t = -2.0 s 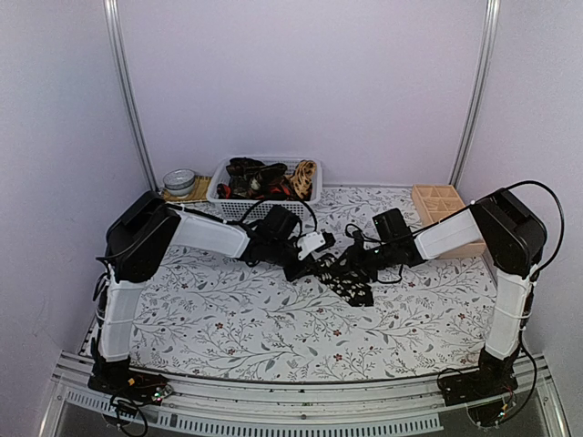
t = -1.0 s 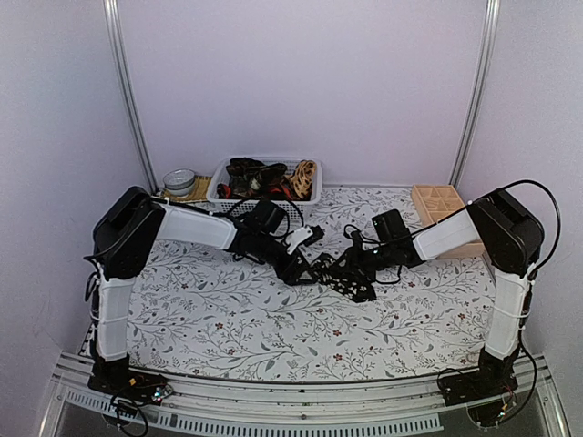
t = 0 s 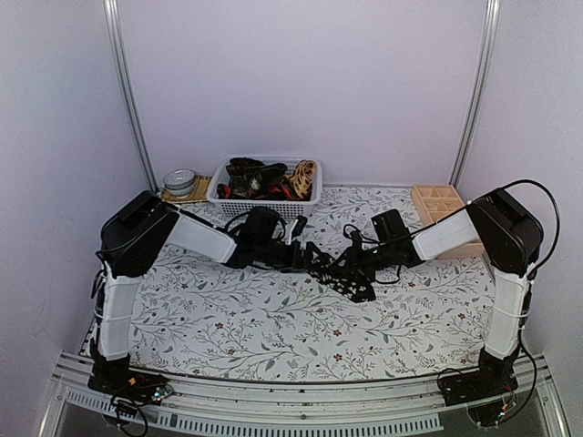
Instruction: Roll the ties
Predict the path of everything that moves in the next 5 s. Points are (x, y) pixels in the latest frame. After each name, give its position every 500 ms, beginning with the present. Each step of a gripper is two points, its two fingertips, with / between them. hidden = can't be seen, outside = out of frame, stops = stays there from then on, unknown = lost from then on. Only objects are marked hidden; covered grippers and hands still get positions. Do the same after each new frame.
robot's left gripper: (308, 266)/(328, 262) (316, 268)/(329, 267) (319, 269)/(326, 267) (320, 266)/(328, 266) (325, 264)/(334, 269) (331, 265)/(338, 273) (341, 272)/(346, 281) (348, 271)/(357, 289) (351, 269)/(365, 293) (354, 257)/(377, 289) (335, 230)/(367, 256)
robot's right gripper: (331, 270)/(337, 275) (331, 269)/(337, 275) (331, 269)/(337, 275) (329, 265)/(340, 275) (357, 257)/(369, 268) (375, 272)/(387, 283) (384, 274)/(396, 287) (383, 272)/(394, 285) (381, 265)/(390, 278) (378, 265)/(387, 279) (366, 258)/(377, 273)

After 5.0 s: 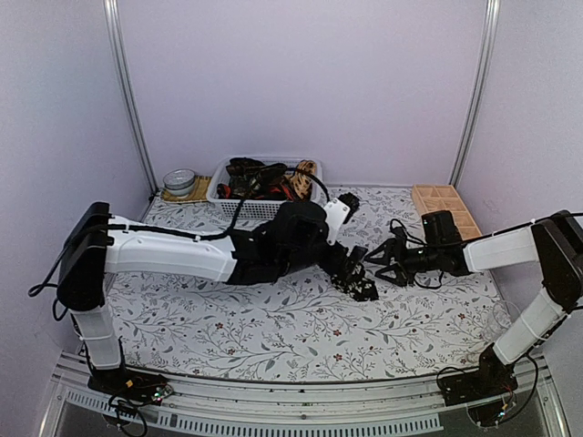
black floral tie: (353, 281) (354, 280) (354, 280) (355, 279) (358, 276) (361, 274) stops
robot's left gripper: (332, 227)/(364, 251) (311, 239)/(338, 249) (317, 263)/(340, 270) (319, 259)/(340, 263) (325, 270)/(343, 271) (320, 261)/(335, 277) (332, 253)/(340, 281) (340, 253)/(344, 280) (343, 261)/(345, 281) (343, 262)/(344, 278) (344, 262)/(346, 274)
robot's right gripper: (365, 259)/(376, 274) (351, 270)/(363, 284) (348, 272)/(357, 283) (349, 275)/(357, 283) (353, 270)/(360, 278) stops

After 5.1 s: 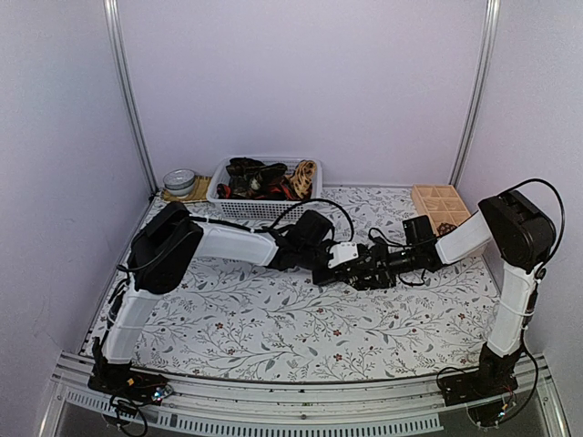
black floral tie: (363, 272) (362, 271) (362, 271) (361, 269) (359, 268) (358, 268) (357, 268) (356, 268) (354, 268) (351, 268) (349, 263)
robot's left gripper: (345, 261)/(347, 280) (330, 238)/(341, 258) (329, 254)/(342, 252) (342, 261)/(352, 256) (344, 263)/(352, 259) (344, 264)/(350, 260) (344, 263)/(349, 259) (343, 264)/(347, 261) (341, 266)/(344, 263) (336, 267)/(342, 262) (331, 268)/(343, 264)
robot's right gripper: (353, 266)/(359, 279) (353, 266)/(359, 278) (353, 267)/(359, 278) (354, 265)/(360, 274) (352, 264)/(357, 273) (350, 263)/(355, 272) (349, 263)/(353, 270) (346, 263)/(350, 270) (345, 262)/(348, 268) (342, 262)/(345, 268) (340, 258)/(343, 264)

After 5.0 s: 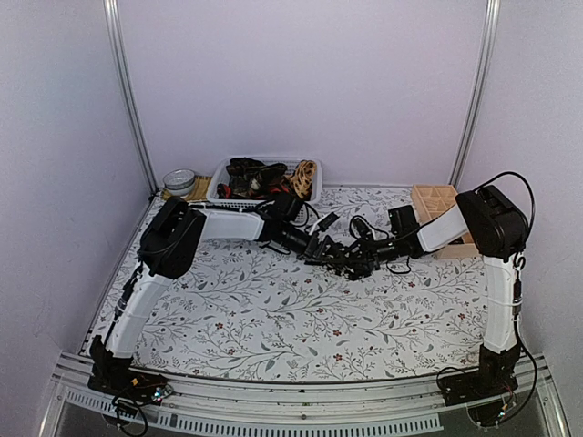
black floral tie: (349, 262) (346, 262) (343, 262) (340, 261) (337, 261) (334, 261) (330, 261) (324, 263) (317, 265) (304, 256) (281, 239)
robot's left gripper: (331, 269)/(343, 265) (330, 269)/(339, 263) (331, 271)/(337, 264) (330, 272)/(335, 263) (329, 270)/(334, 260) (329, 270)/(333, 262) (328, 269)/(332, 259) (328, 269)/(330, 263) (321, 271)/(323, 265) (307, 251)/(311, 246) (277, 249)/(282, 246)
robot's right gripper: (340, 257)/(343, 262) (339, 255)/(342, 260) (336, 258)/(338, 263) (335, 259)/(336, 264) (334, 259)/(336, 264) (334, 260)/(335, 265) (333, 262)/(334, 266) (333, 264)/(335, 269) (343, 249)/(352, 259) (403, 210)/(423, 217) (452, 201)/(470, 208)

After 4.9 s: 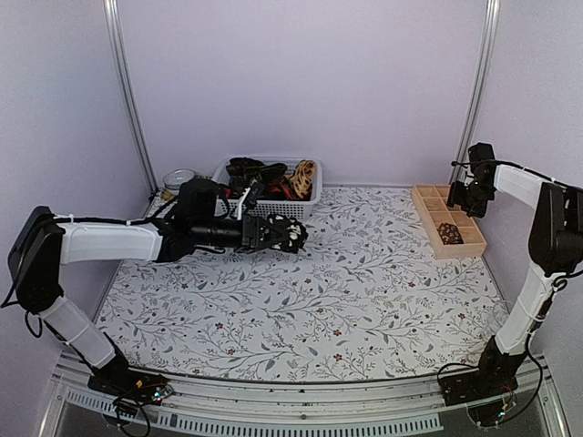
black floral tie: (286, 233) (270, 246) (262, 245) (260, 243) (260, 242) (281, 241) (320, 240) (342, 242) (338, 249) (335, 259) (332, 255)
wooden compartment box: (447, 220) (447, 220) (447, 220) (436, 227) (412, 239) (383, 258) (355, 278) (338, 290) stops
brown patterned rolled tie: (449, 234) (449, 234) (449, 234) (432, 239) (398, 249) (361, 268) (329, 292) (310, 306) stops
robot's left gripper: (284, 240)/(288, 237) (266, 249)/(271, 248) (260, 253)/(265, 252) (257, 250)/(262, 249) (258, 248)/(263, 246) (265, 247)/(271, 244) (309, 233)/(315, 230) (347, 251)/(351, 248) (333, 252)/(337, 248) (324, 262)/(328, 259) (322, 258)/(329, 255)
robot's right gripper: (448, 205)/(468, 212) (455, 206)/(473, 213) (468, 215)/(484, 222) (464, 221)/(471, 224) (432, 244)/(439, 246) (389, 277)/(398, 278) (361, 302)/(372, 303) (378, 275)/(397, 279) (393, 268)/(412, 270) (395, 265)/(414, 267) (392, 263)/(410, 265)

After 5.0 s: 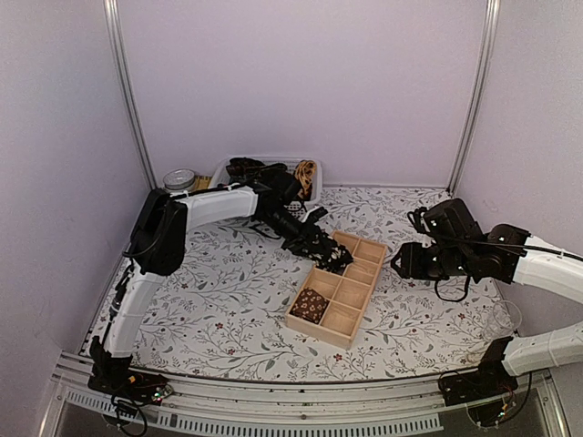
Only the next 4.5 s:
black floral tie: (332, 255) (332, 257) (328, 258) (322, 256) (318, 254) stops
wooden compartment box: (338, 290) (338, 290) (334, 287) (328, 283) (325, 281) (323, 280) stops
brown patterned rolled tie: (310, 306) (310, 306) (308, 303) (302, 301) (297, 298) (293, 294) stops
robot's left gripper: (322, 258)/(329, 255) (325, 263)/(334, 262) (321, 264)/(331, 264) (314, 262)/(330, 263) (310, 260)/(330, 261) (307, 255)/(330, 257) (305, 241)/(339, 243) (297, 228)/(333, 232) (297, 240)/(331, 248) (302, 238)/(335, 251)
robot's right gripper: (392, 263)/(410, 265) (388, 260)/(405, 262) (385, 264)/(401, 266) (384, 266)/(401, 268) (385, 264)/(402, 265) (384, 262)/(400, 264) (376, 262)/(392, 264) (360, 248)/(376, 251) (363, 244)/(379, 248) (360, 250)/(375, 254)

